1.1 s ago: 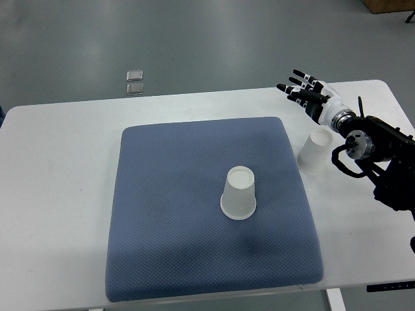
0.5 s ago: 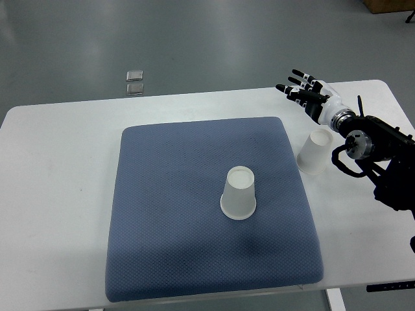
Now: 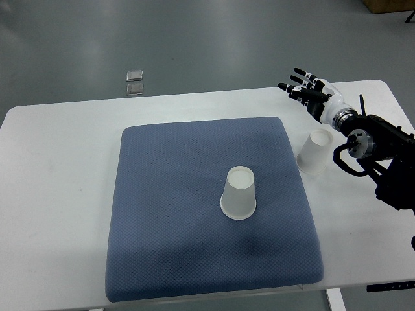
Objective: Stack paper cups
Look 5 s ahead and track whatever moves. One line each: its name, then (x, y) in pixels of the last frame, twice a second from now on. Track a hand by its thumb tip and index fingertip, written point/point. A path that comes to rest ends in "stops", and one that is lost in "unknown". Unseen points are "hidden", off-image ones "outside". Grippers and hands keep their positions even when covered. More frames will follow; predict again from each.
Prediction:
white paper cup: (314, 152) (314, 152) (314, 152) (314, 152) (314, 152) (314, 151) (314, 151) (311, 136) (293, 94) (255, 129) (234, 158)
five-fingered robot hand: (278, 85)/(294, 69) (281, 83)/(298, 67) (290, 94)/(300, 69) (307, 125)/(302, 88) (319, 150)/(303, 113) (322, 154)/(305, 121) (322, 154)/(306, 130) (319, 138)/(305, 118) (306, 95)/(285, 72) (270, 129)/(241, 108) (249, 157)/(218, 138)

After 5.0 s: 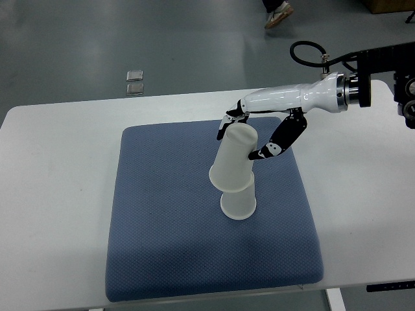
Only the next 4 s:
white paper cup: (234, 158) (237, 159) (240, 160) (241, 163) (241, 165) (241, 176) (239, 190) stops
five-fingered robot hand: (249, 157)/(218, 139) (251, 158)/(220, 142) (253, 158)/(223, 142) (254, 161)/(224, 146) (255, 164)/(225, 148) (258, 167)/(222, 145) (263, 168)/(215, 135) (269, 137)/(249, 100) (274, 111)/(276, 72)

